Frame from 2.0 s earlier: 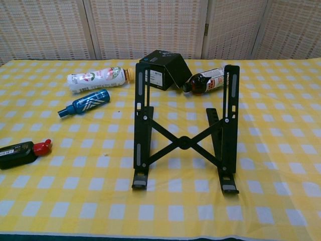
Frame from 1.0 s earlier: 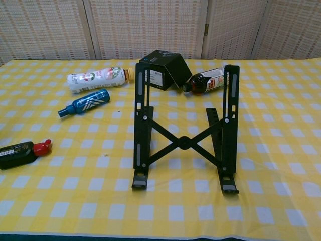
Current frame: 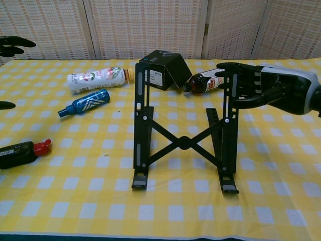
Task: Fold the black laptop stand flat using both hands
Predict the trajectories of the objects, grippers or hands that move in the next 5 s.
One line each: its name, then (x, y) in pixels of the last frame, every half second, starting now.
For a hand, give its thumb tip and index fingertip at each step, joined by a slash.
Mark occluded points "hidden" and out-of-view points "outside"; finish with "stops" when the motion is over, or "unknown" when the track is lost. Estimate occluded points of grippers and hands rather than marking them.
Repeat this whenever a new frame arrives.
black laptop stand: (185, 132) (173, 138) (168, 144) (168, 148) (168, 147) (169, 146) (167, 147) (167, 146) (167, 145) (166, 144) (165, 143)
left robot hand: (15, 105)/(36, 45) (42, 134)/(72, 75) (70, 161)/(103, 103) (101, 175)/(126, 132) (121, 166)/(138, 133) (125, 157)/(137, 129) (124, 160)/(132, 140) (125, 161)/(128, 145) (124, 162)/(126, 146) (122, 161)/(126, 146) (119, 159)/(127, 146)
right robot hand: (232, 104)/(217, 66) (243, 128)/(207, 64) (263, 158)/(206, 69) (272, 175)/(206, 76) (275, 184)/(207, 80) (276, 196)/(206, 88) (271, 203)/(204, 98) (268, 202)/(203, 102) (267, 203)/(203, 104) (268, 204)/(204, 105) (270, 207)/(204, 106)

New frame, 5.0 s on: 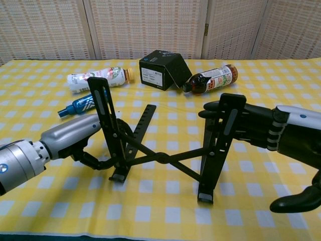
black laptop stand: (165, 143) (162, 144) (162, 144) (161, 146) (161, 145) (164, 139) (167, 148) (168, 152) (168, 152) (173, 154) (182, 158)
left robot hand: (119, 159)/(127, 146) (116, 160)/(124, 144) (113, 160)/(133, 139) (113, 159)/(133, 137) (111, 153)/(131, 129) (92, 129)/(109, 97) (88, 106)/(105, 75) (105, 111)/(129, 71) (123, 124)/(152, 79) (134, 131)/(160, 88) (141, 138)/(167, 95)
right robot hand: (270, 207)/(204, 106) (267, 206)/(203, 107) (232, 187)/(179, 101) (229, 156)/(183, 116) (218, 167)/(186, 108) (202, 125)/(199, 79) (256, 96)/(262, 24) (257, 123)/(244, 61) (237, 158)/(209, 116) (229, 168)/(202, 132) (234, 173)/(208, 140)

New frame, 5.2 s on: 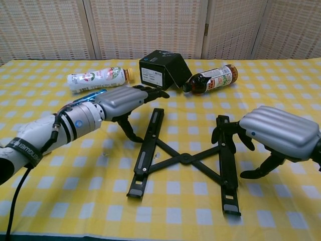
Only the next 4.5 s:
black laptop stand: (186, 160) (186, 160) (182, 160) (178, 163) (175, 164) (174, 165) (174, 165) (182, 164) stops
left robot hand: (143, 141)/(169, 97) (142, 143)/(167, 97) (144, 146)/(170, 101) (150, 151)/(177, 104) (142, 142)/(166, 93) (128, 133)/(150, 84) (117, 132)/(137, 83) (117, 130)/(136, 82) (102, 112)/(117, 64) (38, 89)/(44, 36)
right robot hand: (240, 175)/(213, 143) (238, 176)/(211, 147) (224, 177)/(198, 152) (208, 178)/(181, 153) (204, 185)/(158, 151) (203, 187)/(144, 153) (198, 183)/(138, 160) (195, 177)/(165, 166) (203, 164)/(151, 131) (297, 123)/(264, 58)

